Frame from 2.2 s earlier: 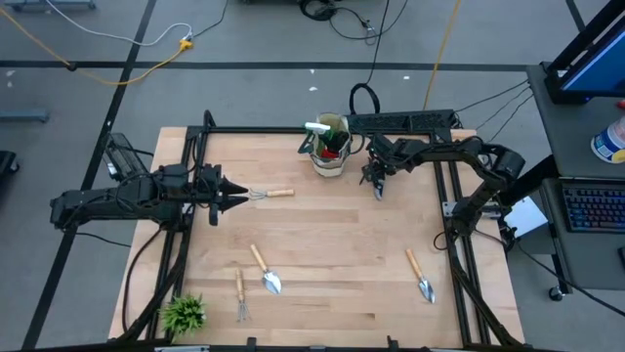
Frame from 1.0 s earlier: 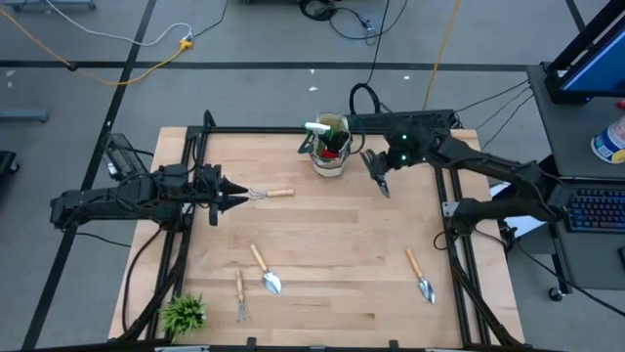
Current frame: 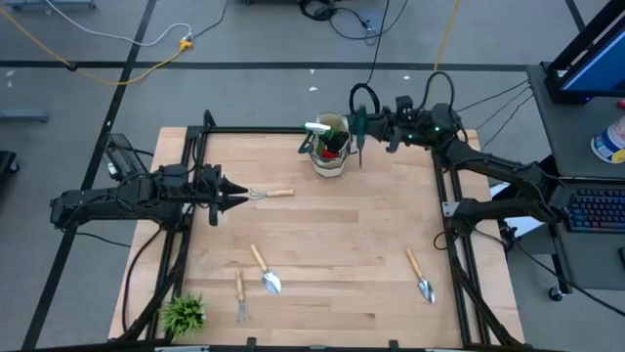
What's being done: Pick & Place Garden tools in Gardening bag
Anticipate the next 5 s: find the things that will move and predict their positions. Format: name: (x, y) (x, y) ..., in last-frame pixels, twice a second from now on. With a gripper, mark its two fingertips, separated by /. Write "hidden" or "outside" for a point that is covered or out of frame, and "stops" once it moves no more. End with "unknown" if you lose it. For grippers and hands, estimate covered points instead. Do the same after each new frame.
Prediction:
dark green-handled garden tool: (360, 134) (362, 109) (348, 110) (335, 116) (333, 120) (332, 123) (331, 126) (330, 127) (332, 129) (334, 133) (335, 134)
robot's right gripper: (358, 119)/(358, 118) (370, 91)/(371, 90) (356, 90)/(358, 89) (337, 94)/(340, 92) (335, 98)/(337, 97) (334, 103)/(337, 101) (334, 104)/(336, 103) (333, 105)/(337, 102) (330, 108)/(335, 104) stops

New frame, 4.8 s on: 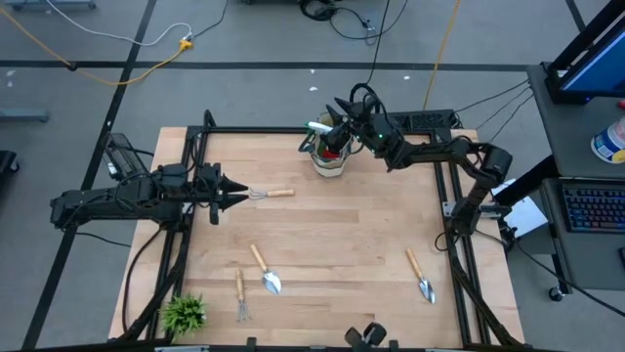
robot's left gripper: (249, 188)/(249, 196) (249, 189)/(249, 196) (249, 189)/(249, 196) (249, 182)/(249, 189) (255, 173)/(257, 179) (267, 180)/(271, 187) (272, 180)/(276, 188) (275, 182)/(279, 190) (274, 180)/(280, 191) (274, 176)/(281, 196) (276, 174)/(283, 196)
robot's right gripper: (327, 106)/(334, 101) (333, 114)/(334, 114) (366, 134)/(366, 134) (393, 151)/(393, 151) stops

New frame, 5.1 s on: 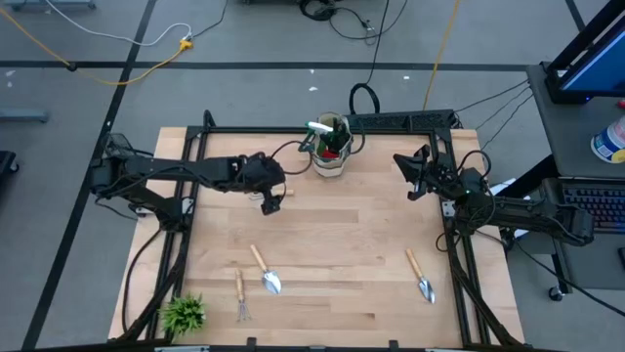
wooden-handled mini rake: (271, 194) (271, 194) (271, 194) (271, 194) (271, 198) (275, 200) (290, 179) (305, 158) (319, 141) (329, 133) (332, 129)
robot's left gripper: (277, 173)/(284, 195) (281, 178)/(286, 199) (282, 183)/(288, 203) (287, 189)/(290, 200) (287, 193)/(288, 197) (295, 195)/(296, 198) (319, 179)/(319, 183) (320, 143)/(320, 147) (320, 119)/(322, 124) (343, 110)/(346, 114) (340, 112)/(343, 115)

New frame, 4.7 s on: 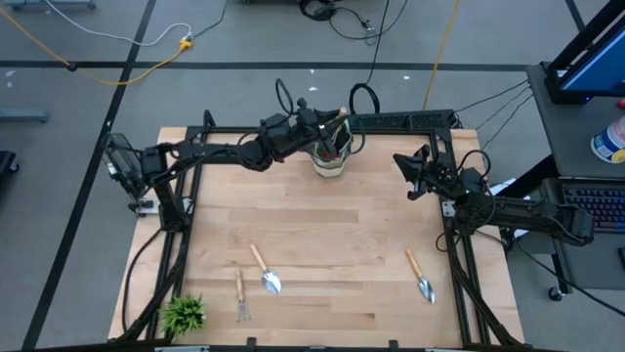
wooden-handled mini rake: (333, 130) (331, 129) (328, 131) (330, 138) (330, 141) (329, 142) stops
robot's left gripper: (343, 110)/(346, 114) (338, 113)/(341, 117) (335, 115)/(338, 118) (337, 125)/(340, 128) (337, 131)/(340, 134) (337, 131)/(340, 135) (334, 128)/(337, 132) (329, 122)/(336, 128) (327, 110)/(338, 120) (319, 142)/(326, 155) (296, 188)/(301, 199)

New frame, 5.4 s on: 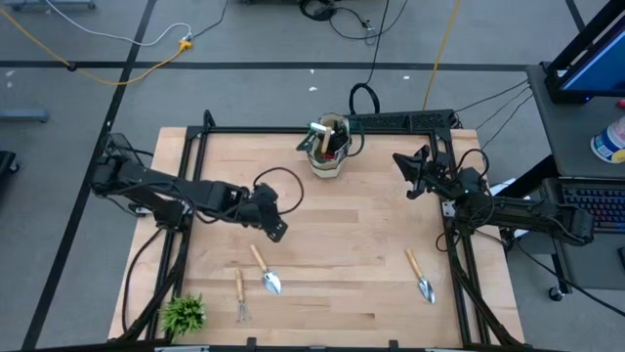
wooden-handled wide trowel: (266, 270) (266, 270) (266, 270) (266, 270) (261, 273) (256, 275) (271, 260) (294, 239) (311, 224) (317, 196) (318, 162)
robot's left gripper: (273, 213)/(282, 221) (250, 233)/(261, 234) (245, 250)/(257, 248) (248, 253)/(259, 250) (251, 257)/(262, 254) (253, 253)/(257, 252) (263, 240)/(266, 239) (292, 216)/(295, 216) (314, 202)/(316, 204) (319, 181)/(320, 184) (318, 144)/(320, 148)

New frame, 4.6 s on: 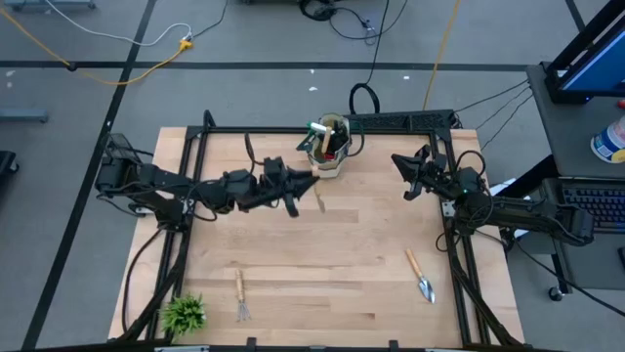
wooden-handled wide trowel: (318, 190) (317, 154) (314, 137) (317, 125) (326, 127) (326, 135) (325, 138) (327, 142) (328, 145) stops
robot's left gripper: (318, 172)/(319, 176) (319, 139)/(321, 142) (310, 111)/(313, 114) (317, 108)/(320, 111) (329, 110)/(332, 113) (328, 122)/(331, 124) (327, 125)/(330, 128) (330, 131)/(333, 133) (329, 131)/(333, 134) (325, 125)/(330, 129) (321, 143)/(325, 148)

